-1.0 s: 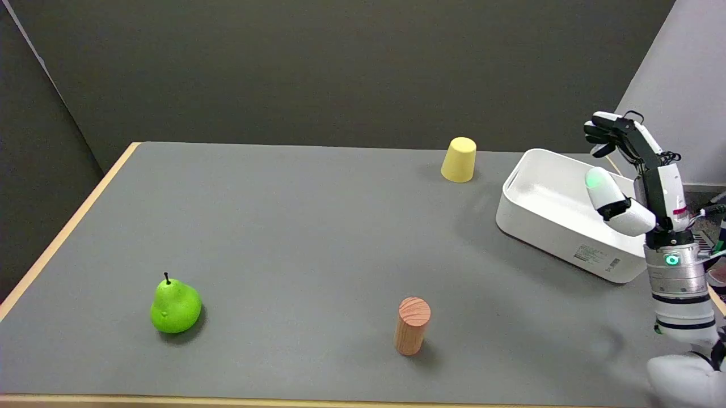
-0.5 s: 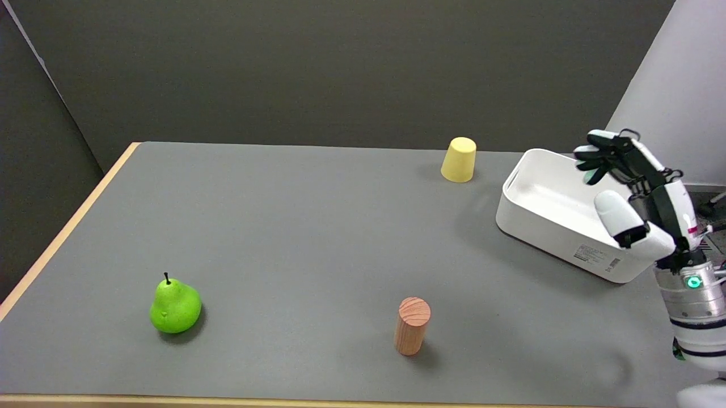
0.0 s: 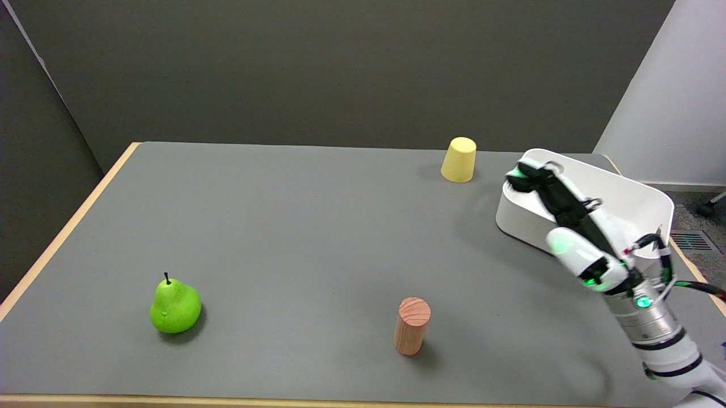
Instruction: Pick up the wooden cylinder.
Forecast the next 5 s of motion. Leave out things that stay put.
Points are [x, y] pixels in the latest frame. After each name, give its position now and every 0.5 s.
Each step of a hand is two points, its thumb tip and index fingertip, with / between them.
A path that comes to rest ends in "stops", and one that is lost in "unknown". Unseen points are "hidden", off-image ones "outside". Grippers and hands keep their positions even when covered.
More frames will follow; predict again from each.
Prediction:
white five-fingered robot hand: [550, 235]/[508, 173] [497, 267]/[466, 204] [461, 294]/[438, 231] [453, 310]/[432, 247] [439, 322]/[418, 255] [423, 328]/[402, 261] [413, 332]/[393, 264] [402, 335]/[384, 268] [392, 334]/[378, 266] [390, 330]/[377, 263] [390, 329]/[374, 282]

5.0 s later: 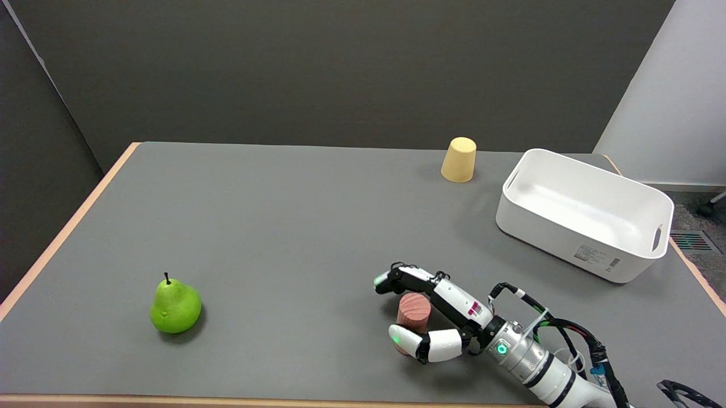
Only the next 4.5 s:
wooden cylinder: [412, 324] [416, 318] [421, 314] [424, 310] [422, 307] [420, 302] [422, 291] [429, 277] [444, 247] [454, 219]
white five-fingered robot hand: [390, 329]/[374, 282] [390, 325]/[387, 300] [392, 321]/[396, 308] [394, 318]/[397, 306] [393, 314]/[396, 304] [393, 310]/[395, 301] [392, 298]/[396, 288] [400, 280]/[404, 269] [413, 248]/[419, 237] [423, 218]/[430, 209]

